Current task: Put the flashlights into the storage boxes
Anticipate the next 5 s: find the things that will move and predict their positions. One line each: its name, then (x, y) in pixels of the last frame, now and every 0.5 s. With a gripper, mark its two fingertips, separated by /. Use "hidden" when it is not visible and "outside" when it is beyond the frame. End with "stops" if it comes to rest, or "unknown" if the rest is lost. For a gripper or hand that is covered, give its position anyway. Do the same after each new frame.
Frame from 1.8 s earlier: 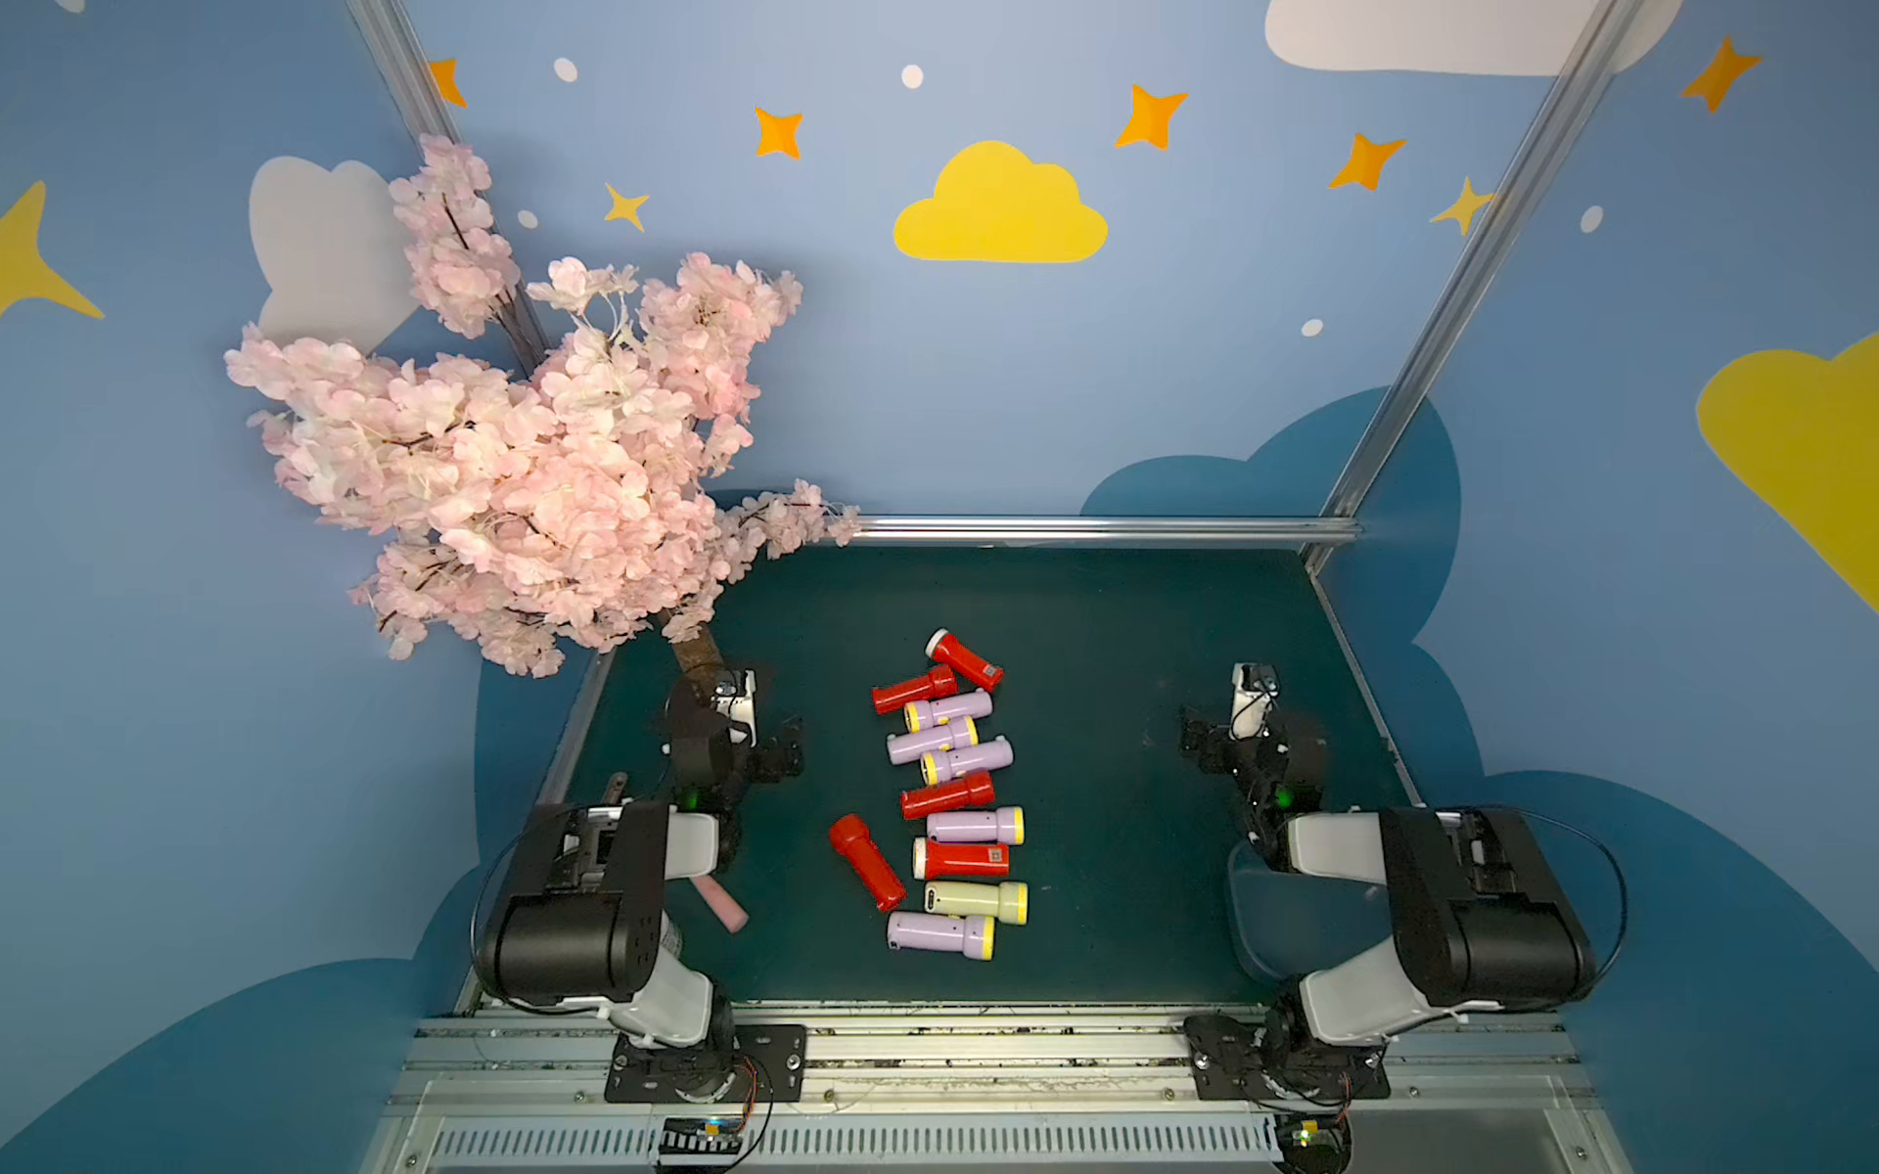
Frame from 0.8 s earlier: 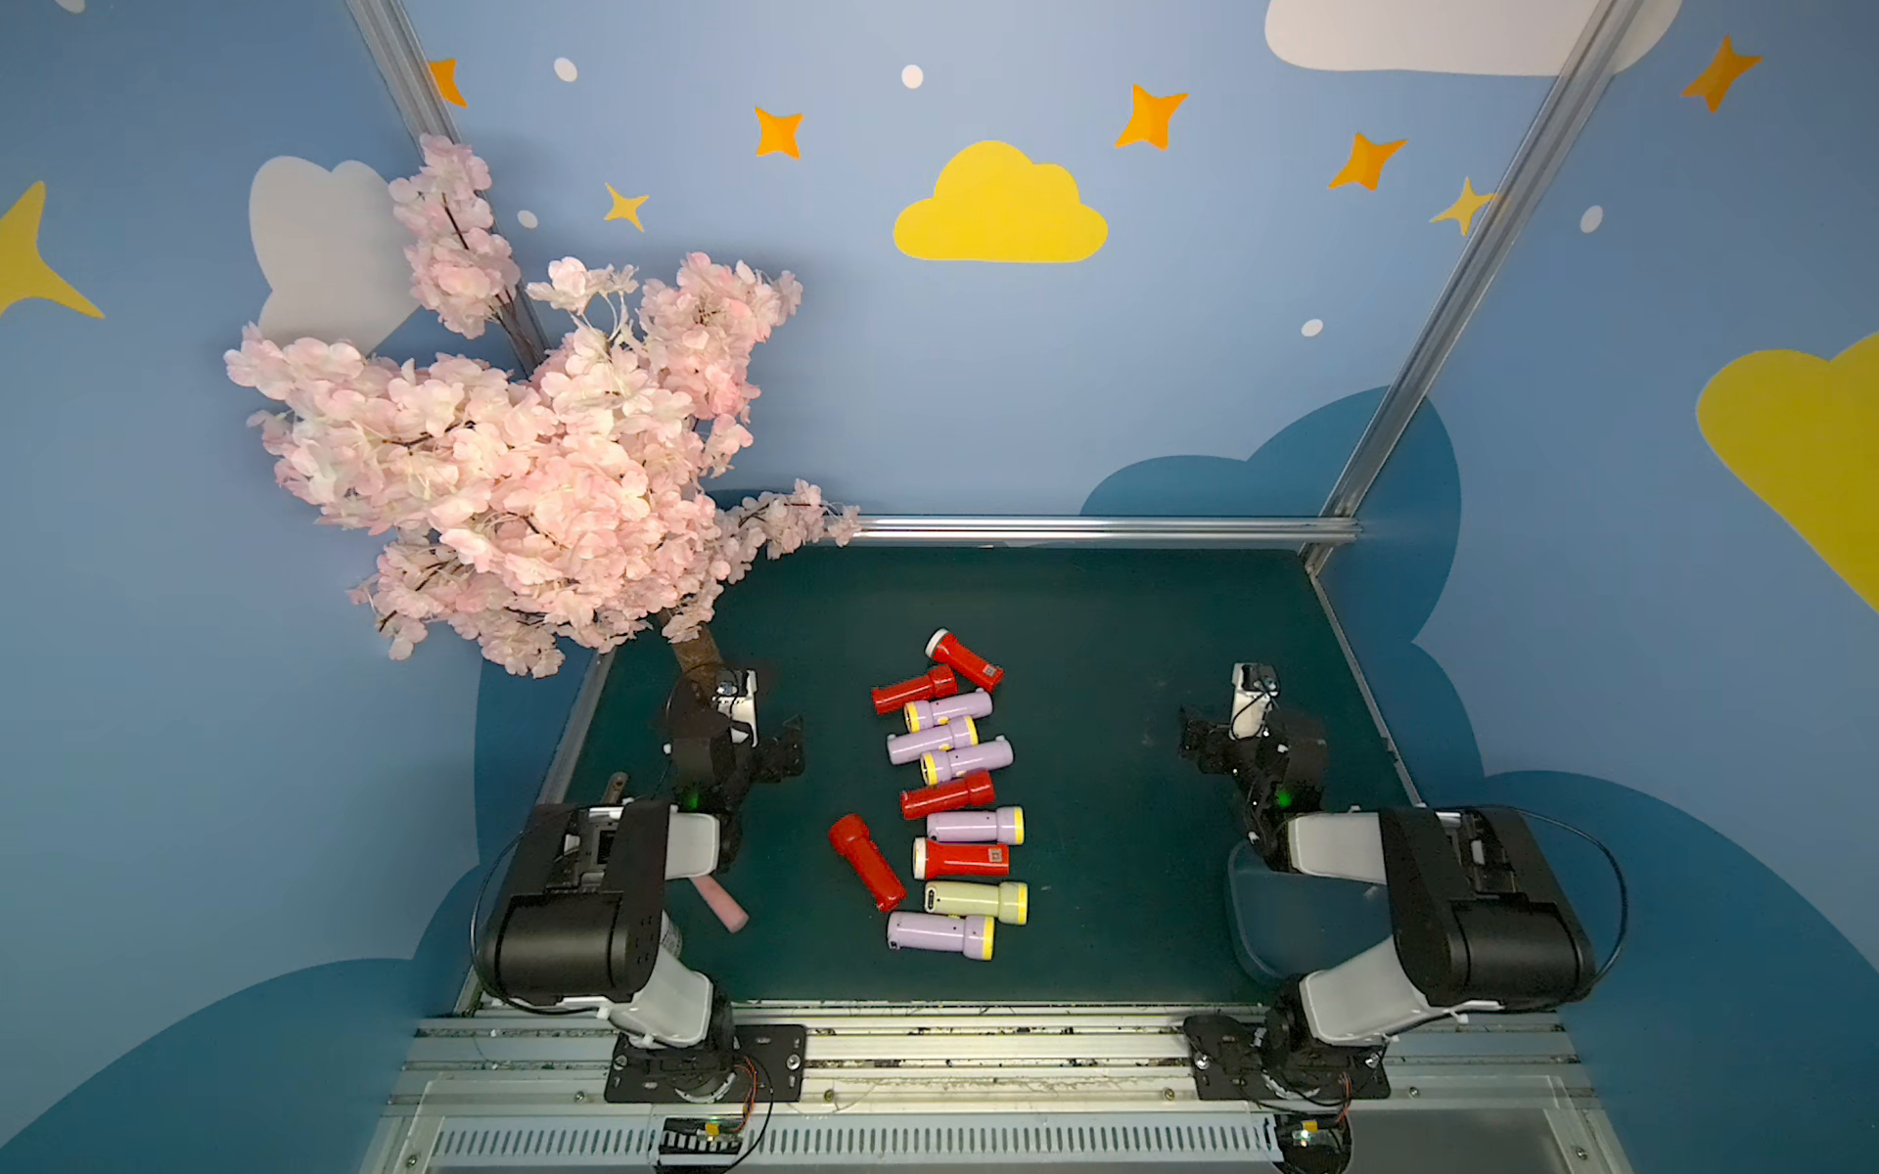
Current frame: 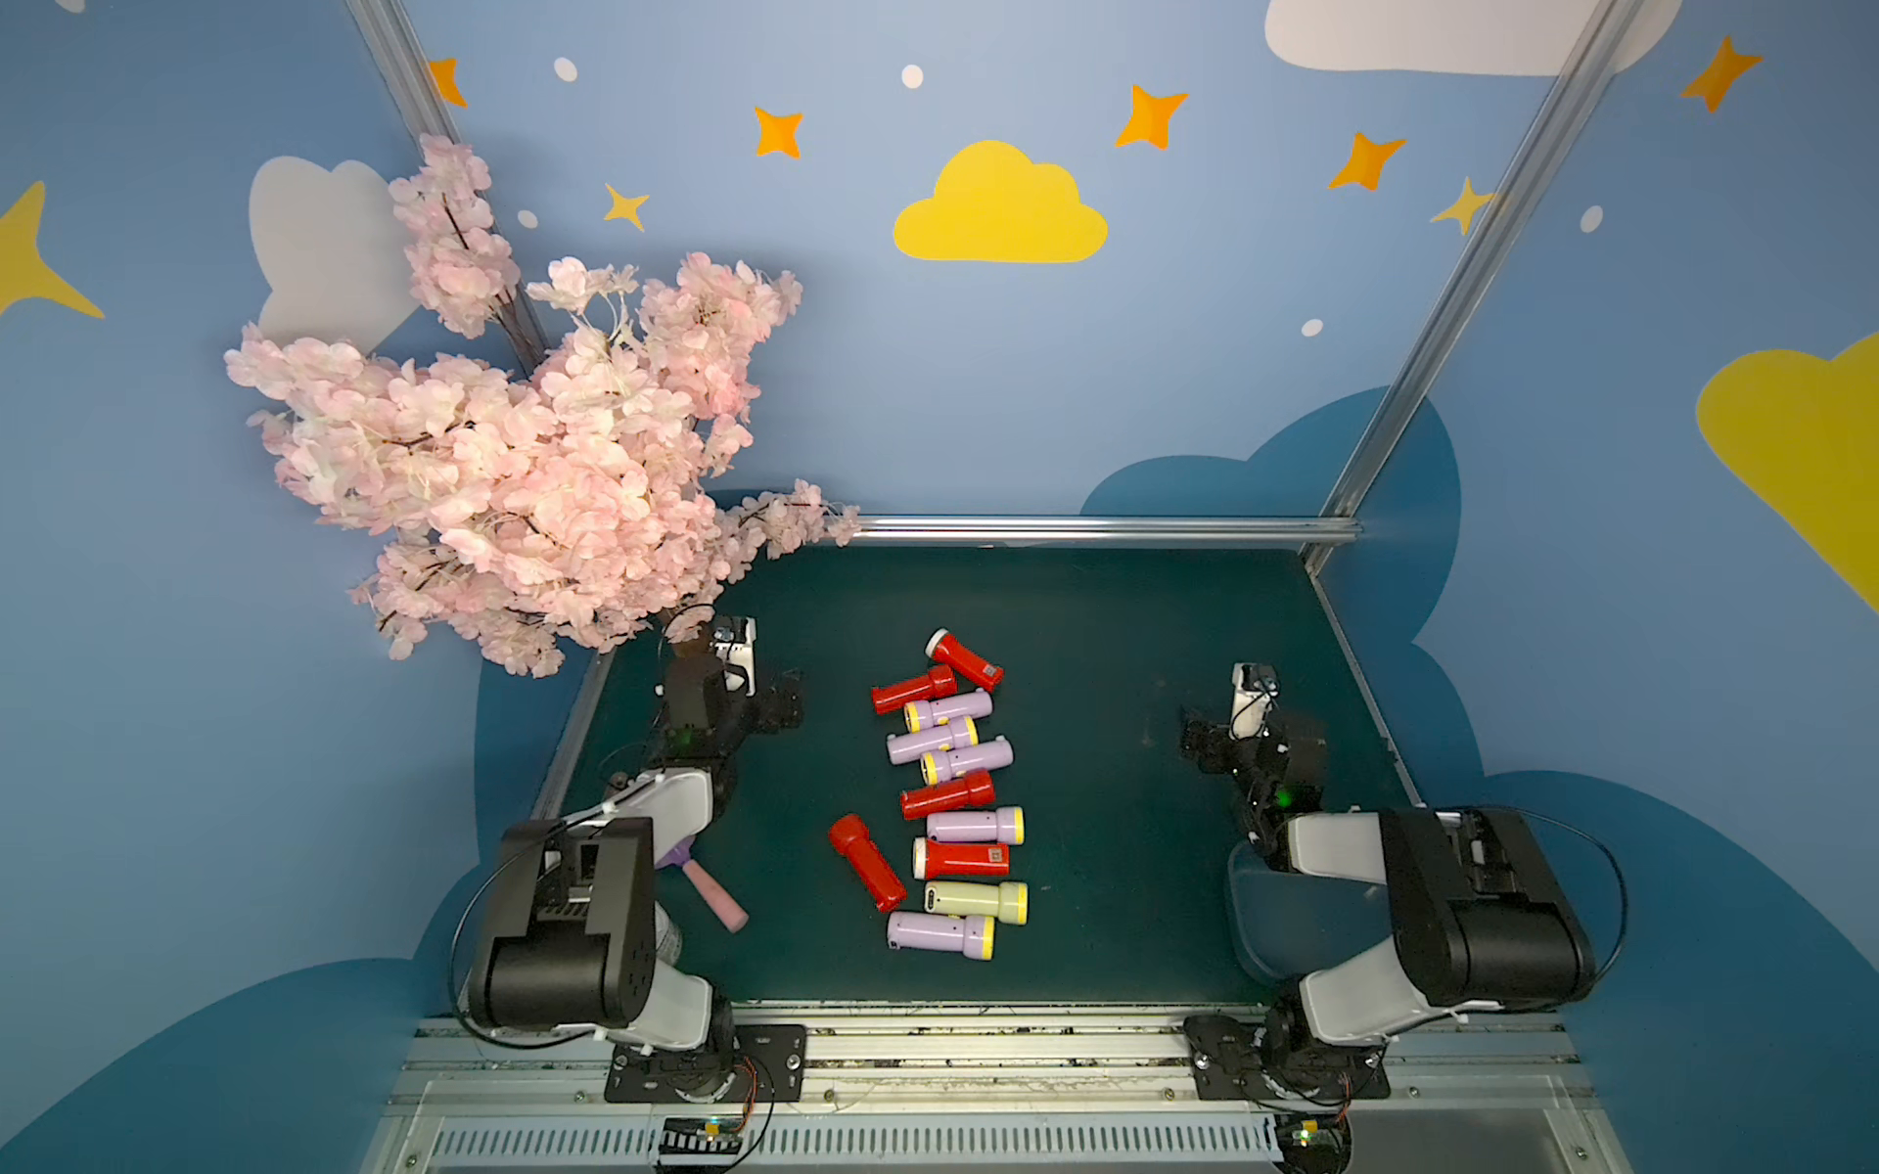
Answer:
translucent blue storage box: (1342, 913) (1342, 913) (1342, 913) (1342, 913) (1342, 913) (1331, 900) (1318, 888) (1316, 855) (1283, 784) (1211, 735) (1139, 685)
left gripper: (799, 681)/(799, 719) (827, 657)/(821, 703) (884, 654)/(867, 699) (950, 662)/(925, 703) (976, 665)/(948, 706) (973, 670)/(941, 710) (968, 675)/(932, 713) (960, 677)/(926, 714) (944, 682)/(914, 718) (926, 686)/(902, 722) (908, 689)/(889, 727)
right gripper: (1186, 757)/(1183, 716) (1198, 701)/(1203, 658) (1213, 721)/(1223, 681) (1243, 821)/(1235, 785) (1263, 881)/(1236, 847) (1254, 861)/(1229, 829) (1243, 829)/(1220, 796) (1235, 797)/(1216, 771) (1204, 750)/(1189, 730) (1140, 725)/(1129, 706) (1076, 701)/(1069, 683)

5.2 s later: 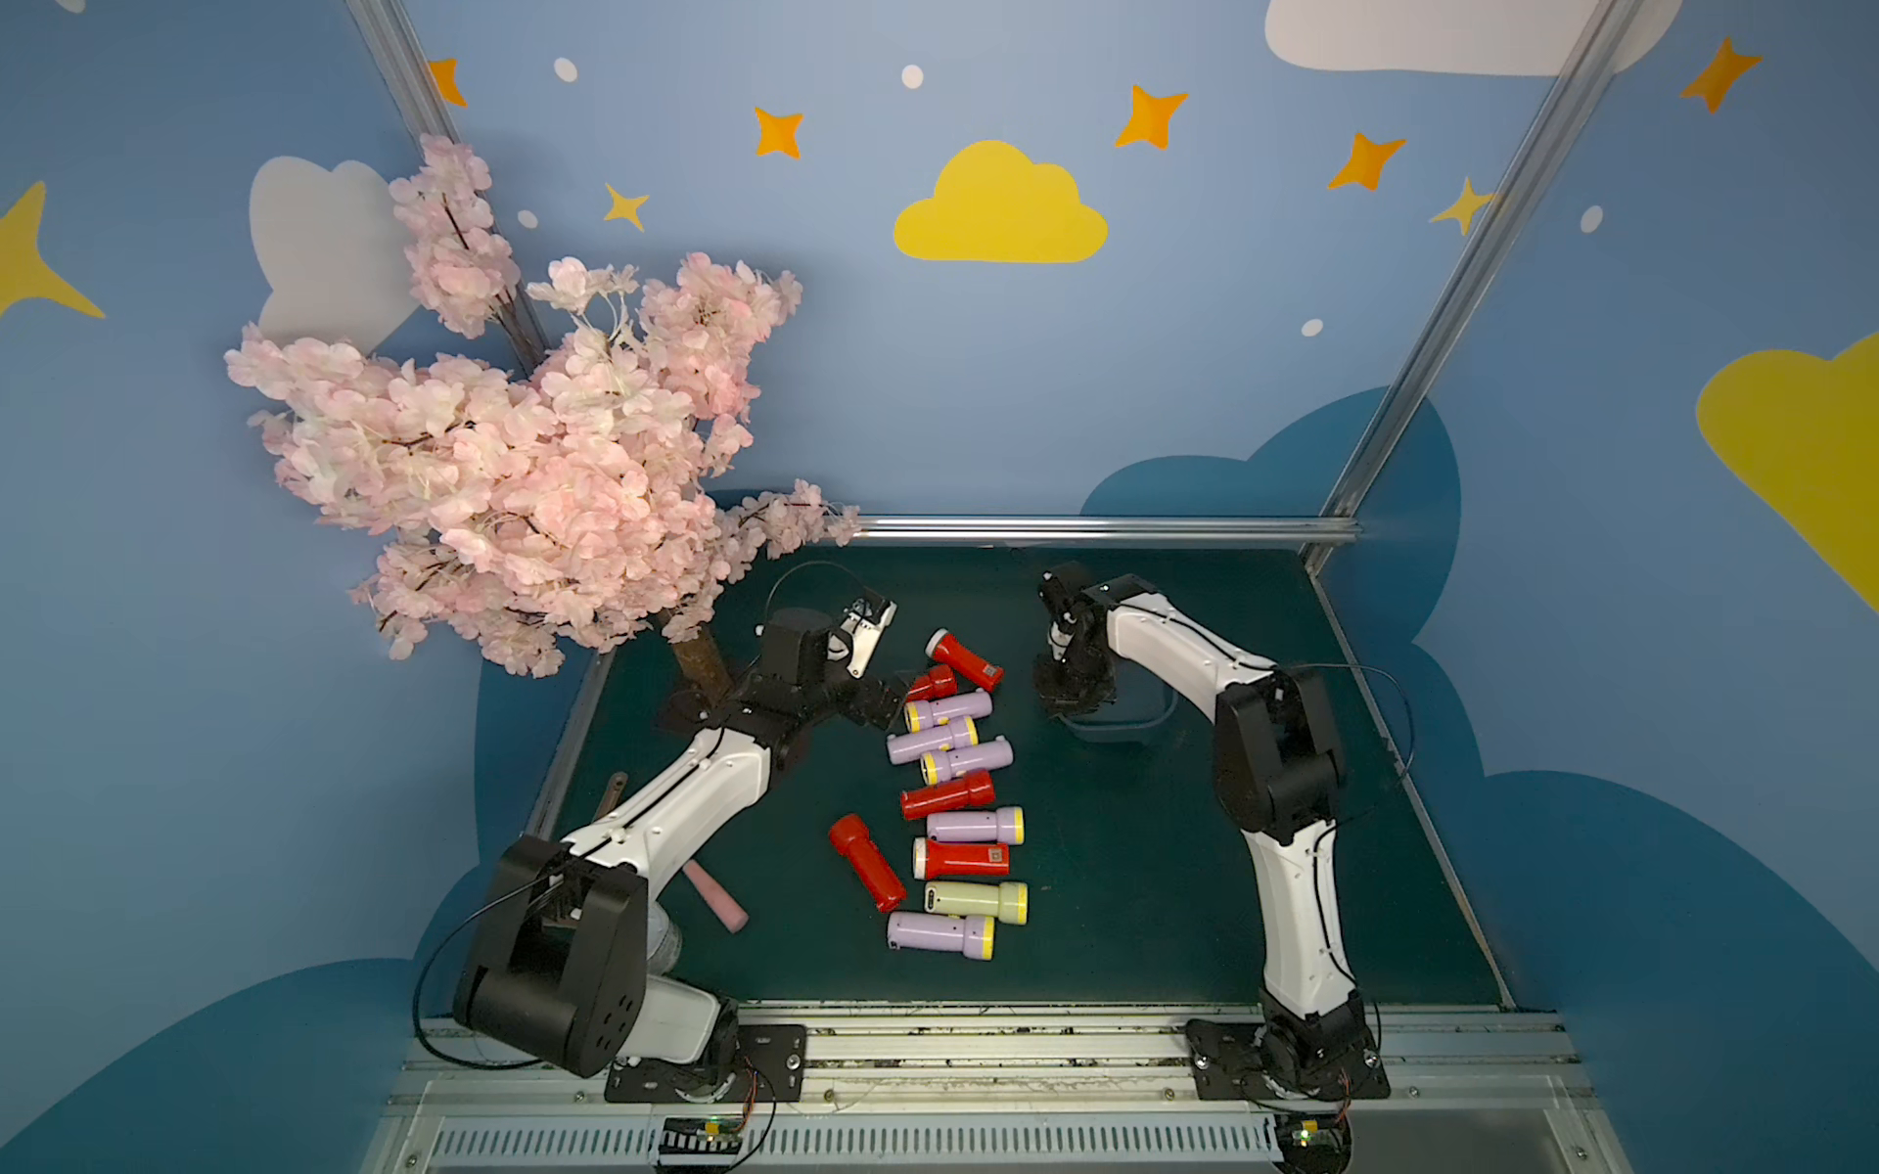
right gripper: (1054, 704)/(1045, 687) (1060, 707)/(1051, 690) (1025, 652)/(1030, 625) (995, 662)/(1008, 637) (966, 672)/(986, 649) (966, 675)/(989, 652) (966, 672)/(992, 652) (966, 672)/(992, 652) (969, 666)/(995, 649) (972, 663)/(998, 646) (1075, 606)/(1102, 602)

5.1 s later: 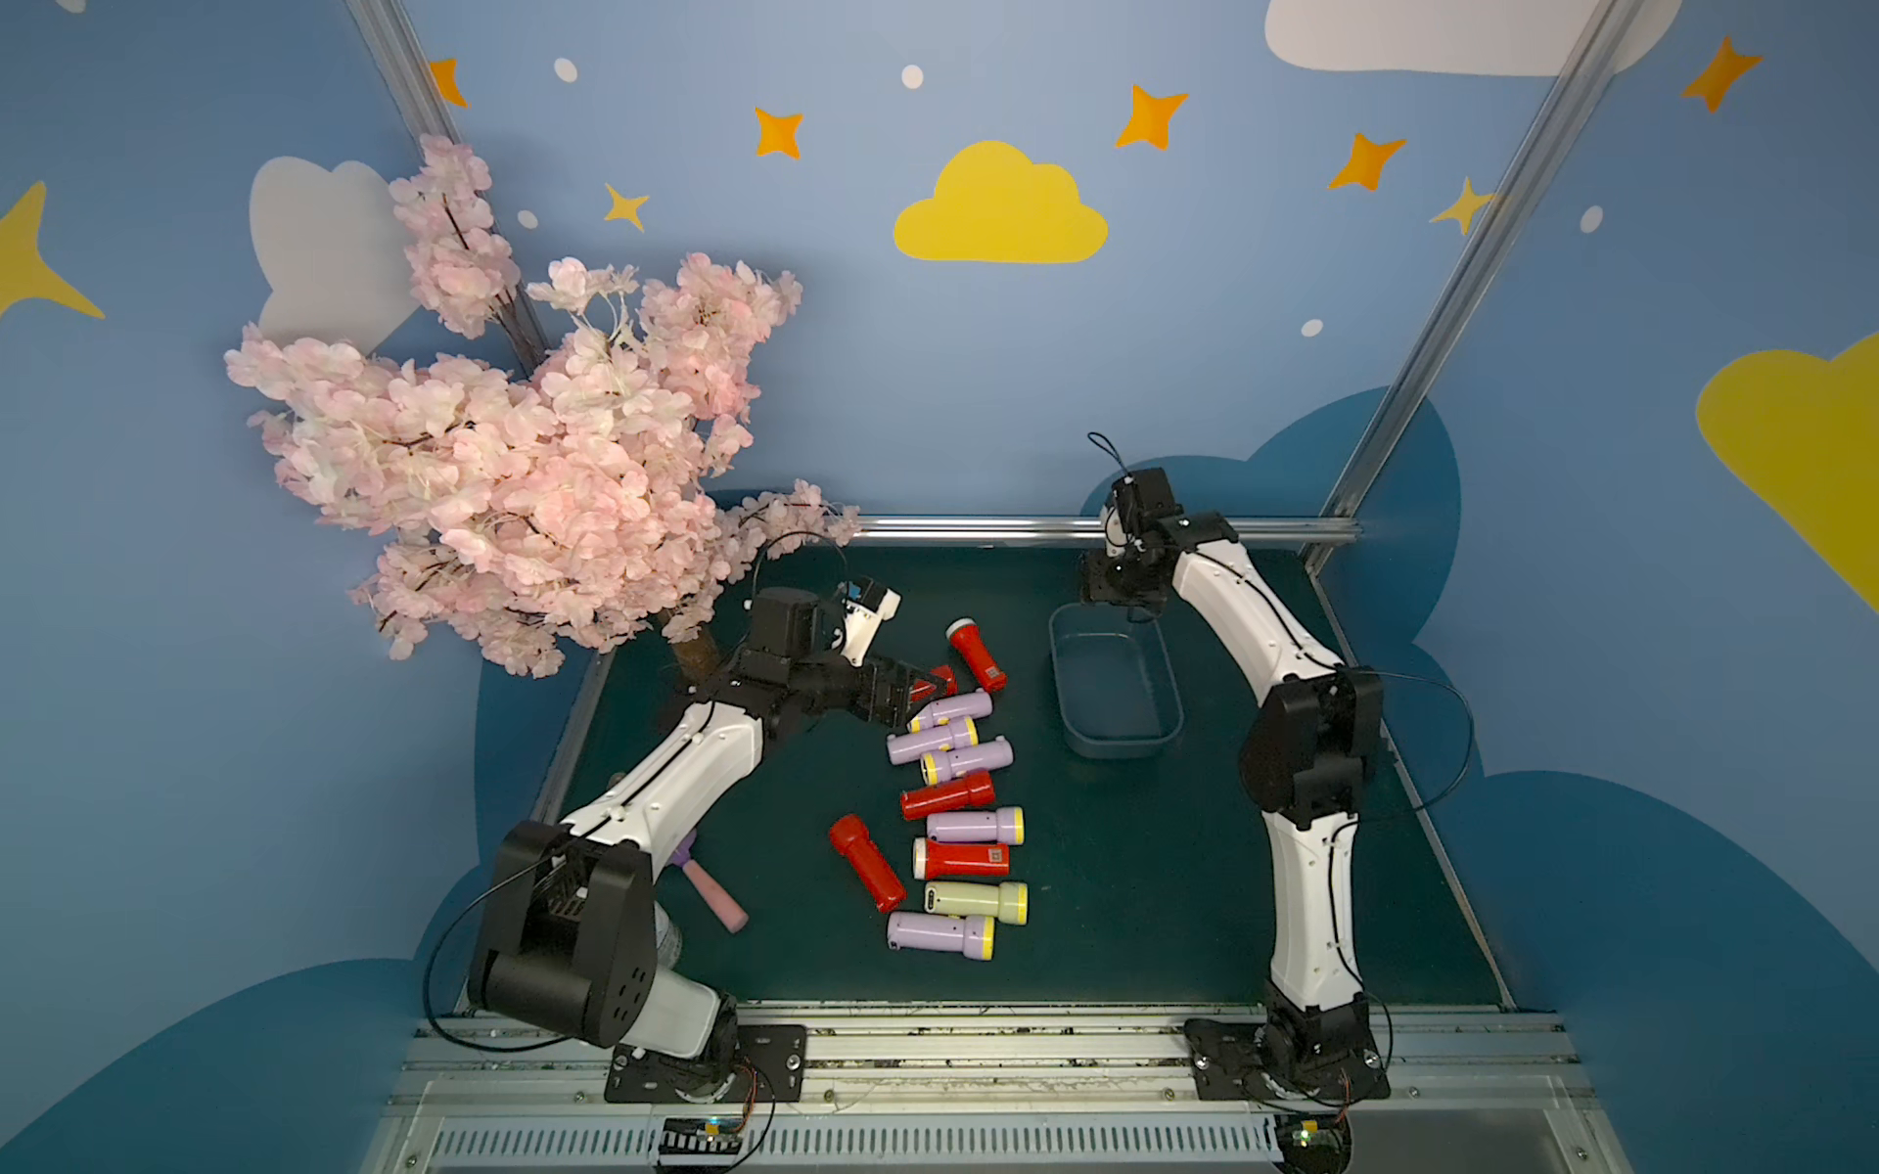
left gripper: (922, 681)/(907, 728) (951, 672)/(934, 716) (978, 683)/(954, 723) (998, 689)/(972, 727) (1028, 699)/(1004, 737) (1077, 737)/(1051, 768) (1091, 742)/(1066, 773) (1080, 719)/(1057, 754) (1025, 690)/(1007, 727) (962, 662)/(954, 702) (931, 666)/(922, 710)
right gripper: (1089, 599)/(1116, 596) (1124, 616)/(1151, 619) (1141, 632)/(1160, 635) (1152, 643)/(1170, 649) (1158, 659)/(1176, 667) (1163, 649)/(1179, 656) (1177, 659)/(1193, 665) (1178, 661)/(1198, 668) (1114, 644)/(1138, 647) (1018, 631)/(1044, 625) (972, 646)/(1001, 634)

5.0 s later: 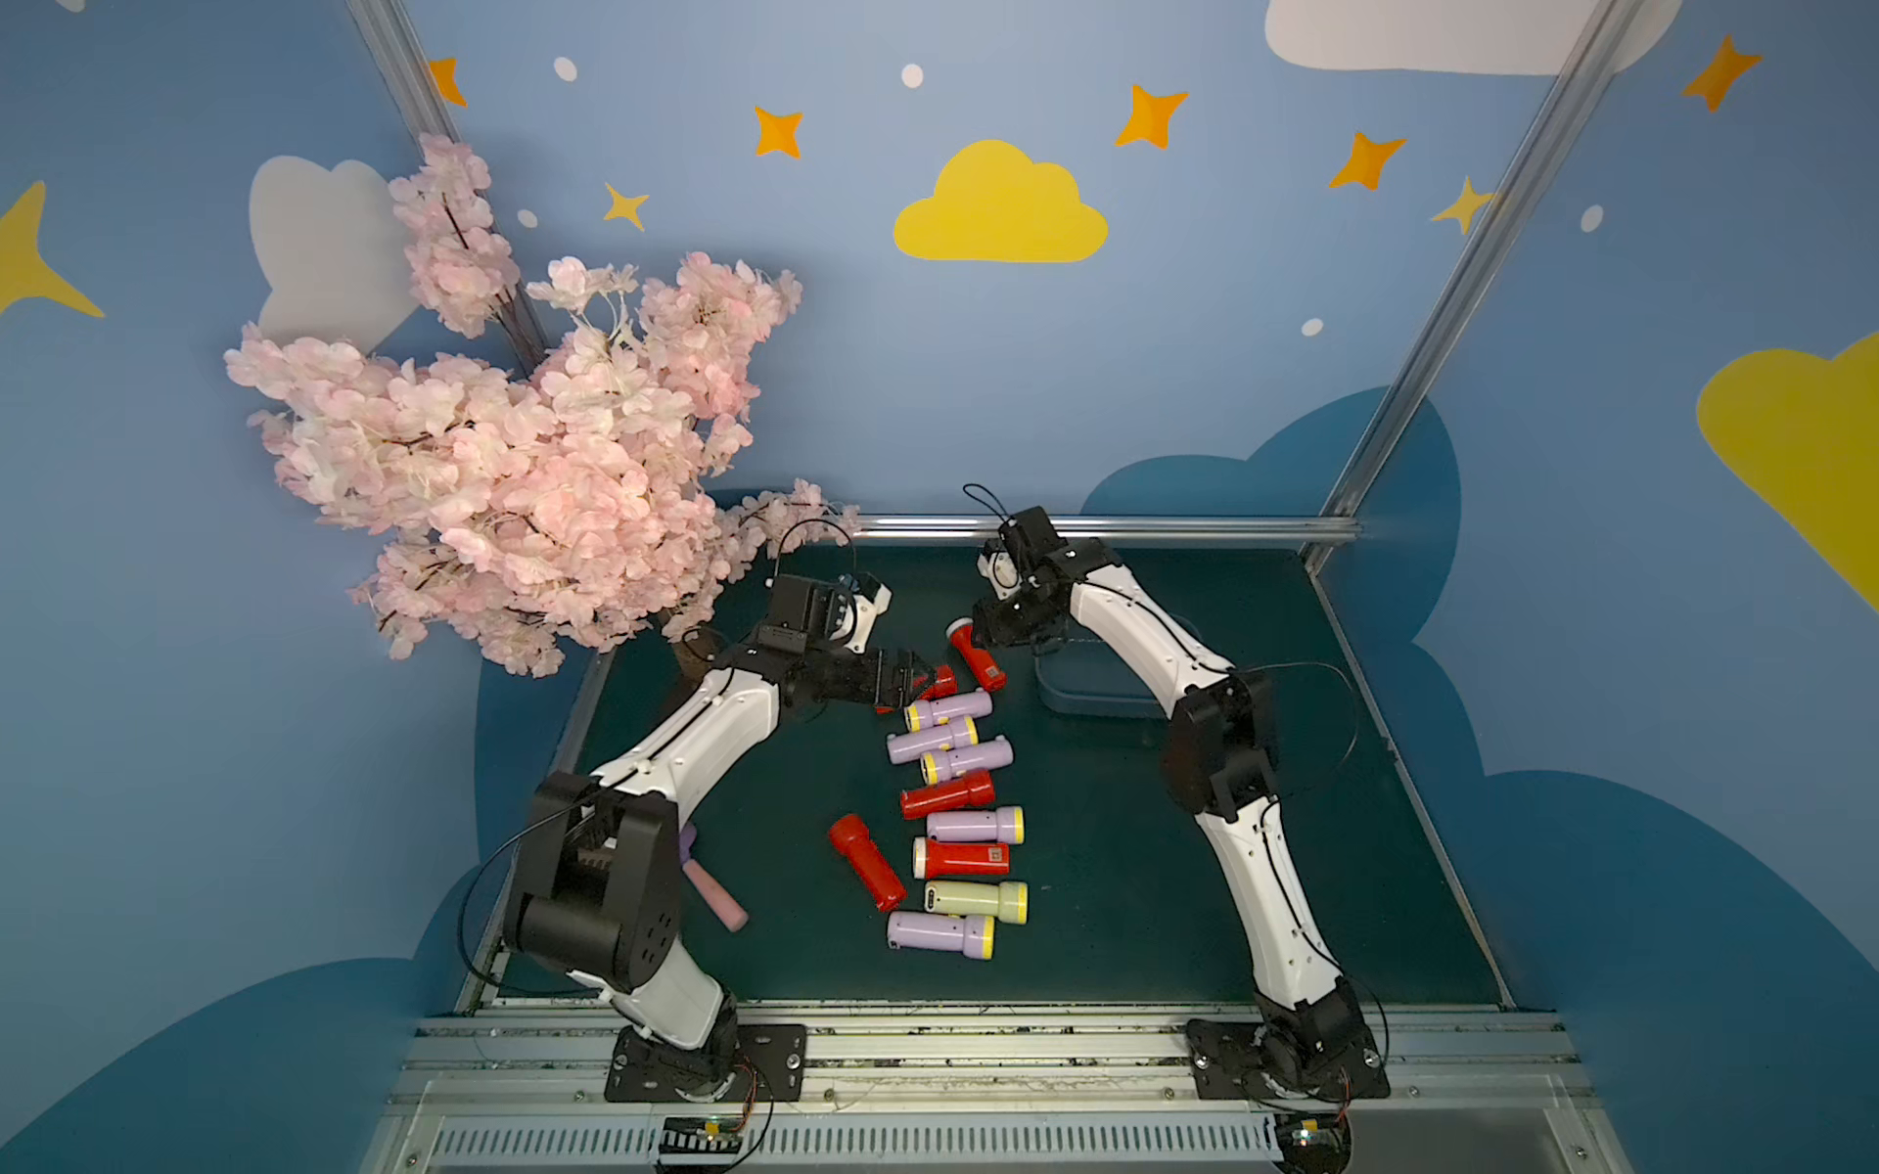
red flashlight with white rim: (978, 655) (978, 655) (978, 654) (989, 638) (1039, 592) (1066, 607) (1071, 641) (1063, 654) stops
right gripper: (972, 646)/(1001, 634) (966, 666)/(998, 649) (969, 663)/(996, 651) (976, 647)/(1003, 635) (1026, 602)/(1054, 592) (1053, 614)/(1081, 606) (1056, 647)/(1086, 639) stops

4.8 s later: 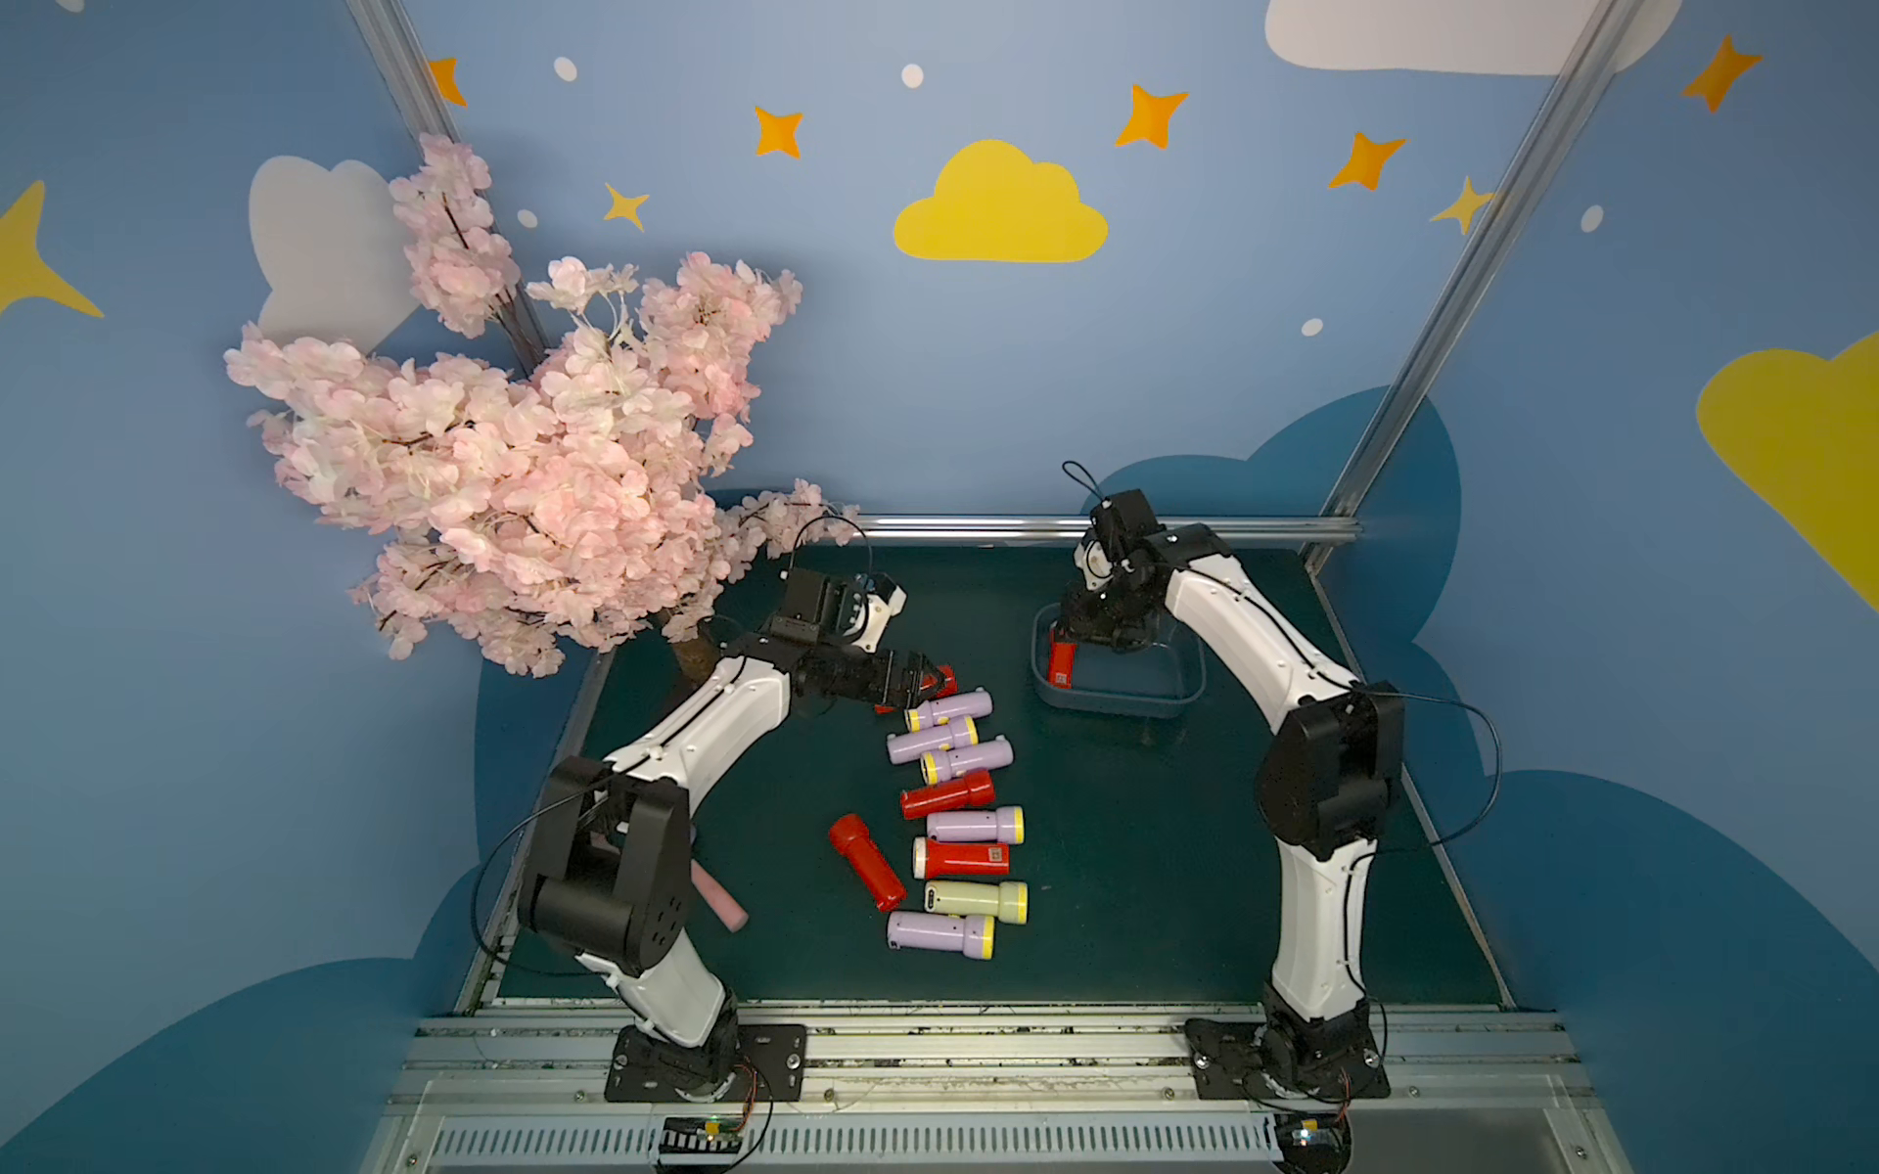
all-red flashlight: (866, 863) (866, 863) (866, 863) (866, 863) (866, 865) (868, 866) (869, 861) (879, 811) (944, 693) (1028, 616) (1092, 632)
left gripper: (936, 663)/(928, 704) (939, 756)/(930, 802) (908, 843)/(896, 893) (896, 849)/(872, 897) (895, 853)/(853, 892) (896, 865)/(844, 885) (891, 869)/(845, 876) (899, 819)/(855, 825) (965, 704)/(923, 703) (1039, 628)/(1007, 619) (1103, 640)/(1071, 632)
right gripper: (1054, 634)/(1089, 634) (1066, 673)/(1099, 676) (1080, 694)/(1112, 698) (1094, 702)/(1126, 707) (1098, 704)/(1130, 710) (1103, 709)/(1135, 715) (1104, 710)/(1136, 716) (1097, 701)/(1129, 707) (1123, 699)/(1156, 707) (1151, 713)/(1180, 722) (1160, 725)/(1190, 734)

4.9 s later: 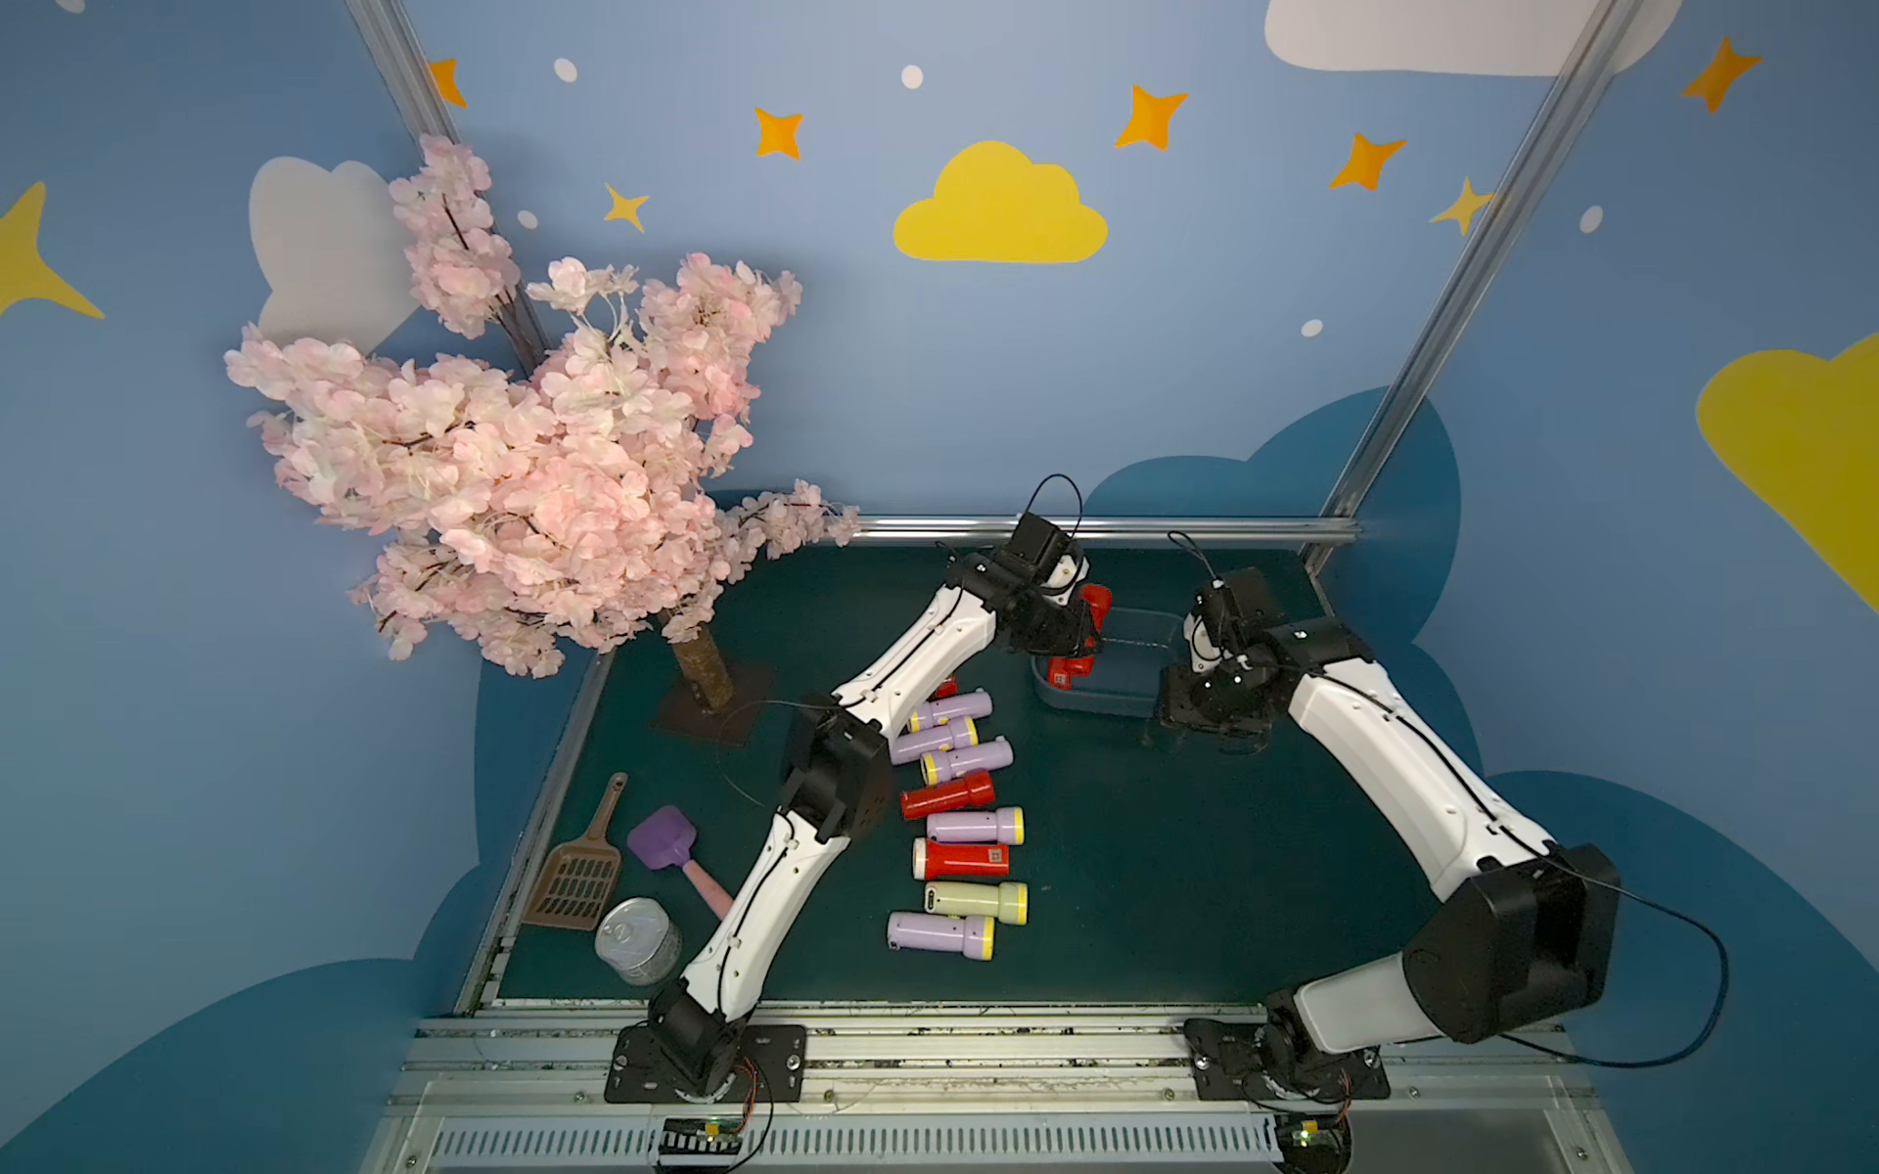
all-red flashlight: (1089, 628) (1101, 646) (1094, 641) (1090, 647) (1131, 677) (1140, 685) (1137, 686) (1138, 686) (1141, 684) (1140, 675) (1116, 664)
left gripper: (1101, 637)/(1069, 628) (1113, 652)/(1080, 649) (1105, 649)/(1076, 644) (1106, 653)/(1072, 647) (1107, 652)/(1074, 656) (1083, 631)/(1058, 644) (1054, 606)/(1036, 626) (1009, 601)/(999, 628) (953, 610)/(950, 643) (924, 619)/(924, 654) (917, 624)/(917, 659)
right gripper: (1157, 722)/(1186, 731) (1174, 737)/(1204, 745) (1184, 744)/(1214, 753) (1188, 748)/(1218, 757) (1189, 748)/(1218, 757) (1171, 720)/(1200, 729) (1148, 684)/(1178, 695) (1136, 667)/(1166, 681) (1132, 664)/(1161, 681) (1125, 660)/(1156, 676) (1102, 659)/(1133, 669)

